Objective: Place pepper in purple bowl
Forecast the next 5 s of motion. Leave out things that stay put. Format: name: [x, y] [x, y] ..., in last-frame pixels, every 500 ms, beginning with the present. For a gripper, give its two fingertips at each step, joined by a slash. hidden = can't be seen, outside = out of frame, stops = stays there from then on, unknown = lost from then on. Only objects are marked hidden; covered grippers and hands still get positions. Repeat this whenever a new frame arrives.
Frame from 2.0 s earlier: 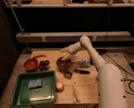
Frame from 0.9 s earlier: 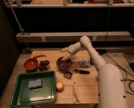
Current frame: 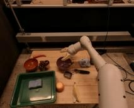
robot's right gripper: [61, 59]/[59, 51] [59, 55]/[58, 47] [57, 51]/[56, 43] [52, 49]/[52, 41] [49, 50]/[49, 41] [49, 50]/[49, 42] [46, 53]/[47, 46] [43, 58]/[45, 50] [43, 57]/[44, 48] [44, 54]/[45, 46] [45, 58]/[45, 50]

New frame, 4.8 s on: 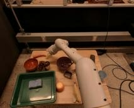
robot's right gripper: [45, 57]/[45, 49] [45, 58]/[45, 50] [44, 57]/[45, 50] [44, 58]/[46, 50] [44, 58]/[46, 50] [43, 58]/[45, 51] [43, 58]/[45, 51] [43, 58]/[45, 51] [43, 58]/[45, 51] [42, 58]/[44, 51] [41, 58]/[43, 51]

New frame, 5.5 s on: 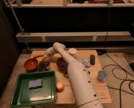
red chili pepper: [40, 56] [40, 56] [40, 56] [40, 58] [40, 58] [40, 57] [40, 53] [45, 53] [53, 53] [58, 54] [64, 54]
robot's right gripper: [41, 58]/[43, 51] [41, 57]/[44, 51] [41, 58]/[43, 51] [42, 56]/[42, 54] [42, 56]/[43, 54] [42, 56]/[43, 53] [44, 52]/[45, 49] [49, 51]/[49, 48] [57, 51]/[57, 48] [63, 50]/[63, 47] [68, 52]/[67, 49]

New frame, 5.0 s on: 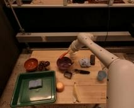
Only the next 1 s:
red chili pepper: [64, 54] [65, 56] [65, 60]
robot's right gripper: [68, 52]/[67, 49] [69, 53]/[69, 50] [70, 59]/[67, 49]

